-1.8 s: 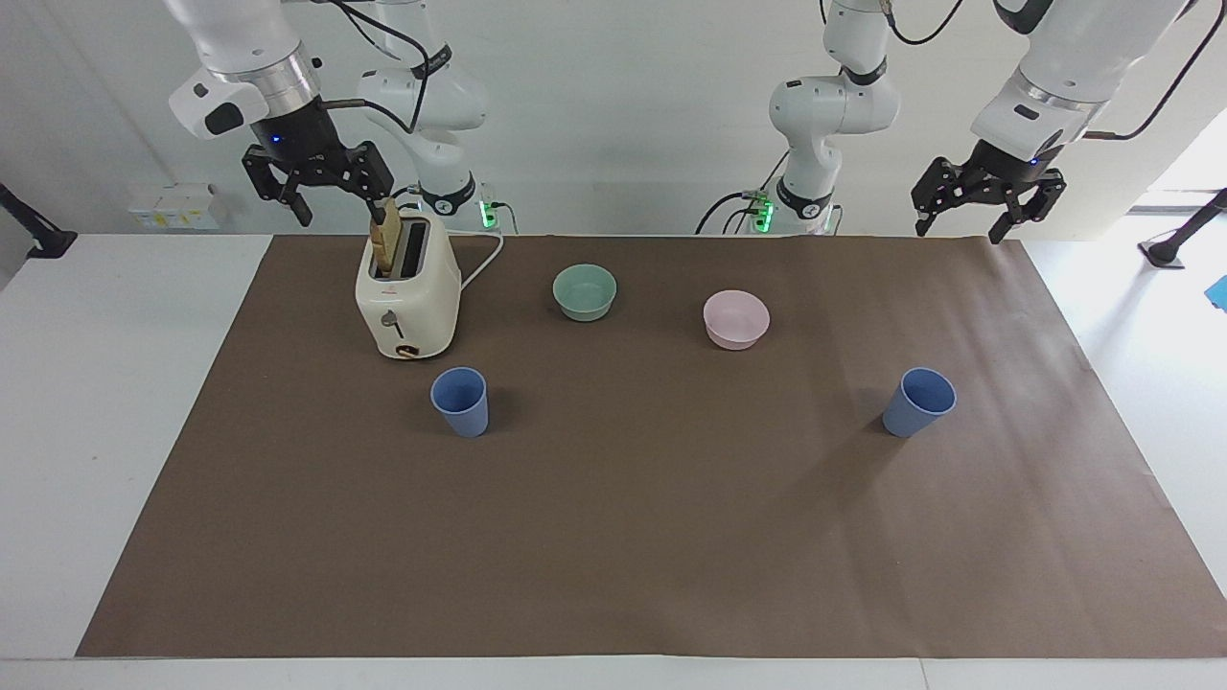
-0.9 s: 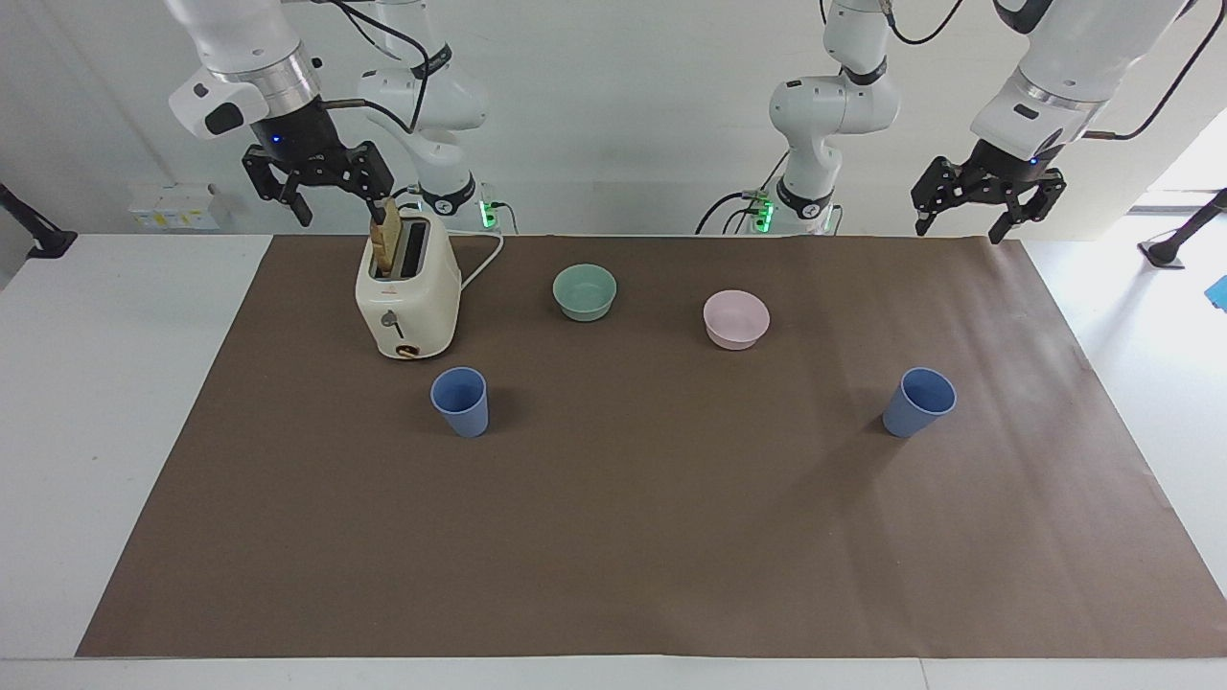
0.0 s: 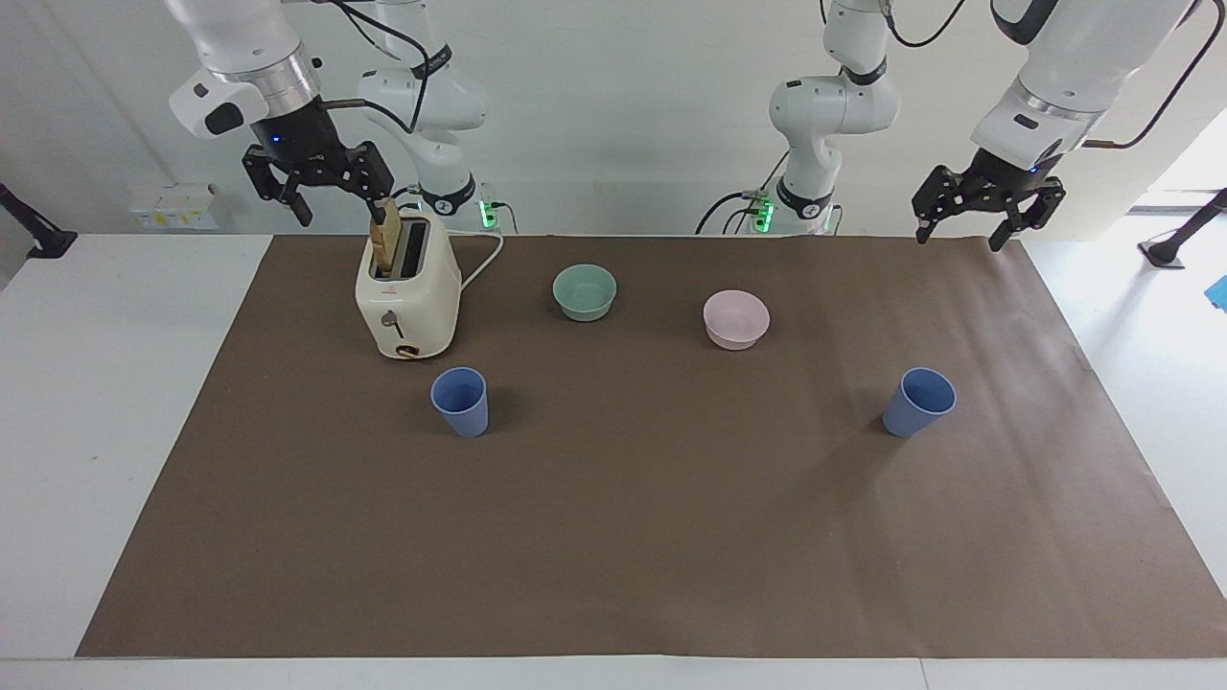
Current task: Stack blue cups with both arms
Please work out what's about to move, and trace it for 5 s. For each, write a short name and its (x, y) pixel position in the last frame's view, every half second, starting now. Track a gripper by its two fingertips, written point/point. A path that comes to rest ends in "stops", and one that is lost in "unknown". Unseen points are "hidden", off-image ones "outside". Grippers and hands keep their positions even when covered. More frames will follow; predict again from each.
blue cup: (918, 402) (918, 402) (918, 402) (918, 402) (918, 402) (933, 400) (869, 384) (758, 383) (666, 391) (654, 404) (652, 404)
robot's left gripper: (926, 239)/(994, 244) (951, 293)/(1014, 294) (952, 358)/(1008, 354) (918, 392)/(968, 388) (927, 395)/(951, 392) (960, 398)/(963, 397) (913, 373)/(915, 373) (757, 364)/(760, 364) (687, 388)/(689, 387) (674, 399)/(677, 399) (672, 402)/(699, 396)

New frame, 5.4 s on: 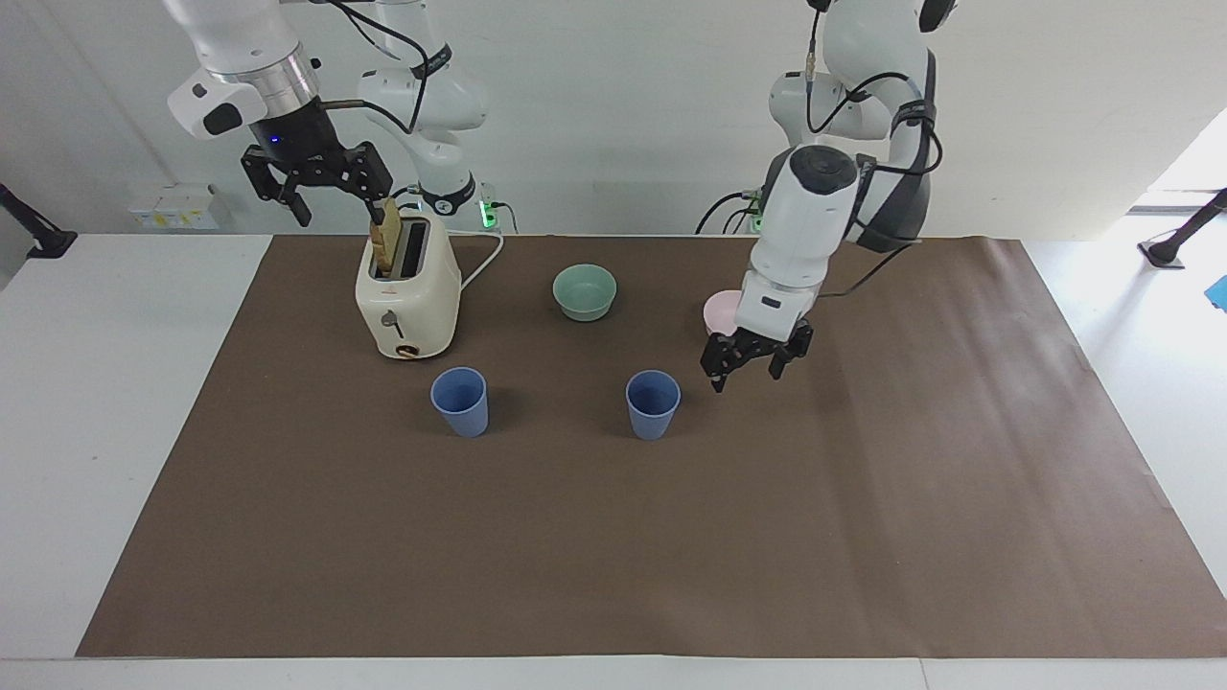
blue cup: (460, 401) (460, 401) (460, 401) (460, 401) (460, 401) (460, 401) (461, 400) (462, 399) (469, 401) (499, 391) (581, 373)
robot's left gripper: (721, 390)/(773, 378) (827, 357)/(886, 350) (883, 337)/(946, 337) (906, 269)/(974, 272) (915, 242)/(986, 247) (921, 240)/(989, 245) (928, 219)/(997, 225) stops
robot's right gripper: (309, 222)/(377, 221) (316, 256)/(382, 256) (359, 332)/(420, 331) (405, 375)/(461, 375) (399, 380)/(454, 381) (405, 386)/(455, 387) (422, 390)/(444, 390) (434, 390)/(437, 390) (443, 391)/(446, 391) (469, 380)/(472, 380) (558, 354)/(561, 354)

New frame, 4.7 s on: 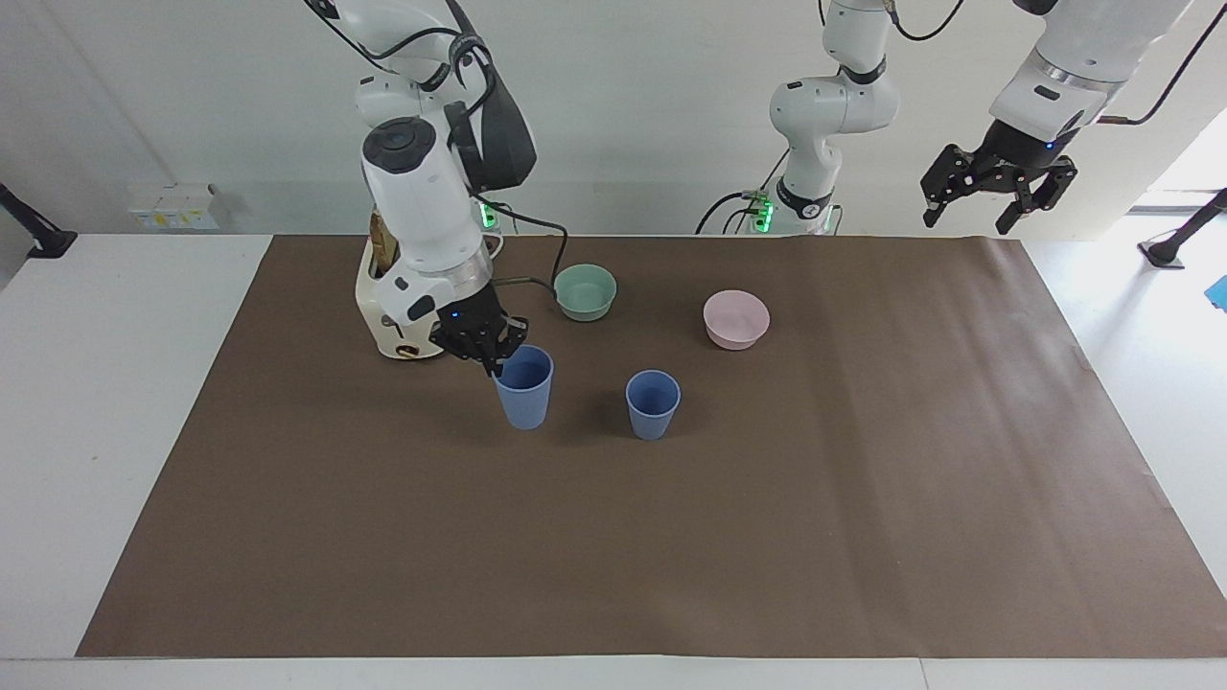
blue cup: (523, 387) (606, 366) (635, 360) (653, 359) (652, 369) (652, 383) (653, 394) stops
robot's right gripper: (493, 373)/(496, 373) (580, 348)/(583, 349) (621, 330)/(625, 330) (623, 345)/(626, 345) (623, 356)/(626, 356) (623, 369)/(626, 369) (614, 373)/(637, 374) (582, 371)/(639, 374) (499, 337)/(561, 342) (407, 282)/(474, 283) (328, 234)/(400, 229)

